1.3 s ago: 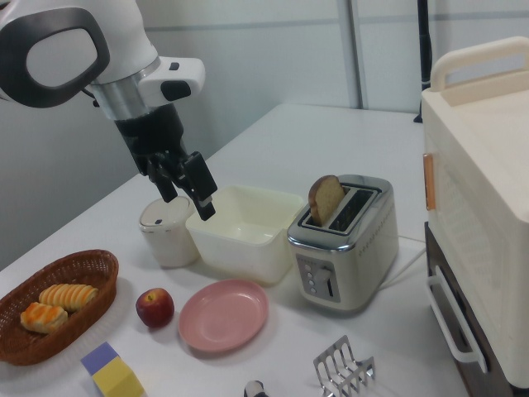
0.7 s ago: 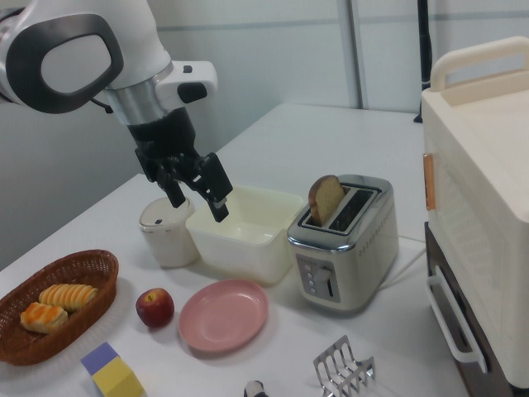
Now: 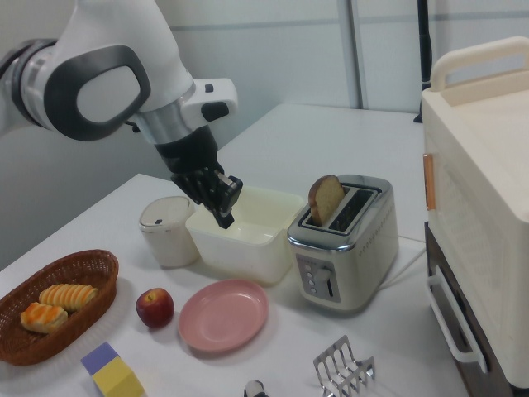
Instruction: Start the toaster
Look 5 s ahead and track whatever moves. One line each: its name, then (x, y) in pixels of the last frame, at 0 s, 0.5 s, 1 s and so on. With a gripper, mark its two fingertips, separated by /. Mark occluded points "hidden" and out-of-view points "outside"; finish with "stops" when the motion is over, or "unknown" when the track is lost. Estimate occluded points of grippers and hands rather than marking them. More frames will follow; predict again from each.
toaster lever: (323, 275) (323, 275) (323, 275) (323, 276) (324, 277) (324, 279) (325, 284) (326, 292) (327, 293) (325, 285) (324, 282)
slice of bread: (327, 203) (327, 203) (327, 203) (327, 203) (328, 205) (328, 207) (329, 210) (330, 216) (330, 217) (329, 211) (328, 208)
gripper: (230, 225)/(227, 224) (283, 243)/(283, 243) (315, 267)/(315, 266) (327, 275)/(326, 275) (325, 272)/(324, 272) (326, 277)/(326, 277) (328, 287)/(328, 287) (331, 298)/(330, 297) (331, 298)/(330, 298) (330, 286)/(330, 286) (283, 241)/(283, 241)

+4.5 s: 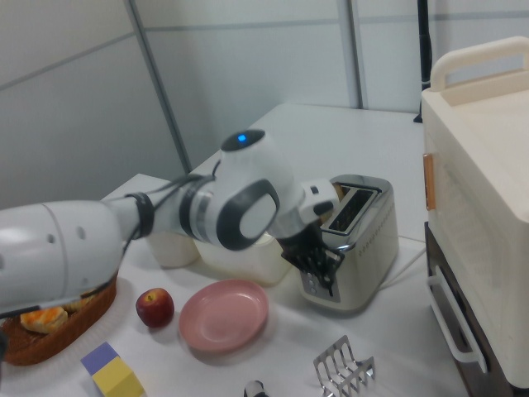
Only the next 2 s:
toaster lever: (325, 285) (324, 282) (324, 278) stops
gripper: (330, 286)/(330, 285) (282, 241)/(282, 241) (239, 230)/(221, 224) (248, 230)/(211, 216) (239, 226)/(202, 212)

